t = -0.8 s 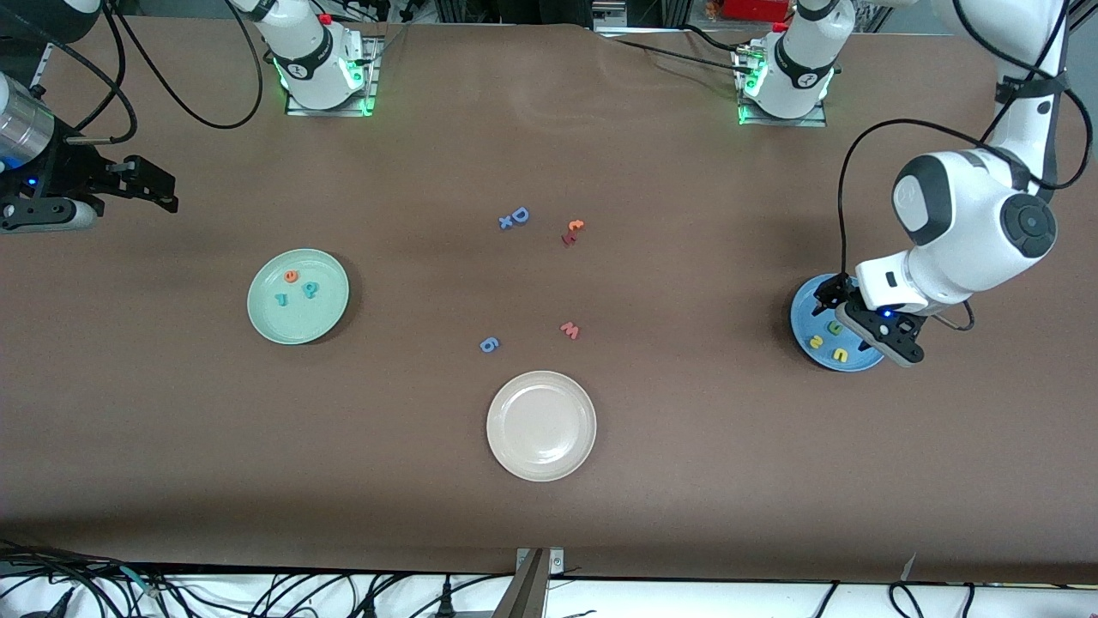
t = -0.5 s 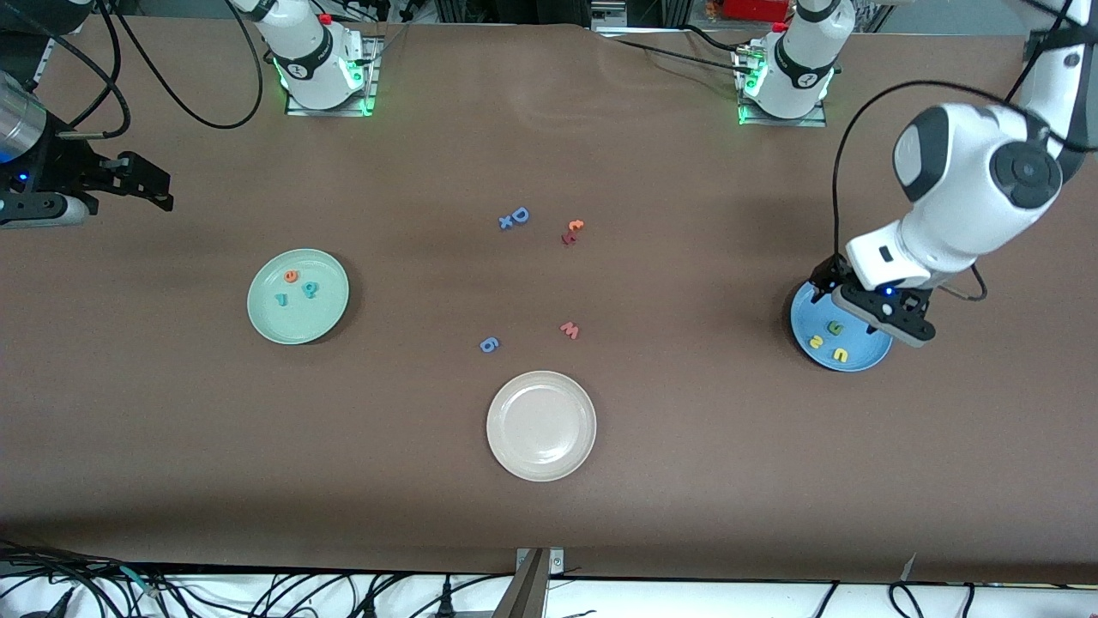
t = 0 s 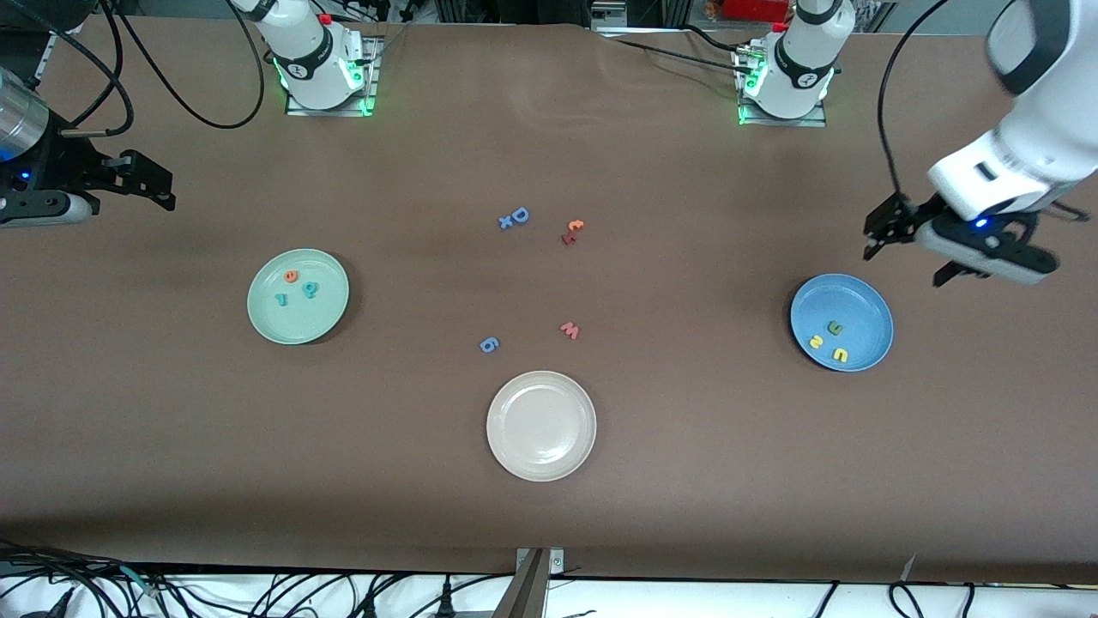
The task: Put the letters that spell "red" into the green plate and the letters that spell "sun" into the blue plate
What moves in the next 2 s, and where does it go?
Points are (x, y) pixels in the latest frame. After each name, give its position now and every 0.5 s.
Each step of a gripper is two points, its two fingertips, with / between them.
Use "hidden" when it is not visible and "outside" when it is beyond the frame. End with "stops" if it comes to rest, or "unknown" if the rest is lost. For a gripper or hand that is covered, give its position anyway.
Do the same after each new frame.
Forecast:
robot's left gripper: (866, 257)/(929, 281) (876, 244)/(946, 260) (887, 251)/(957, 264) stops

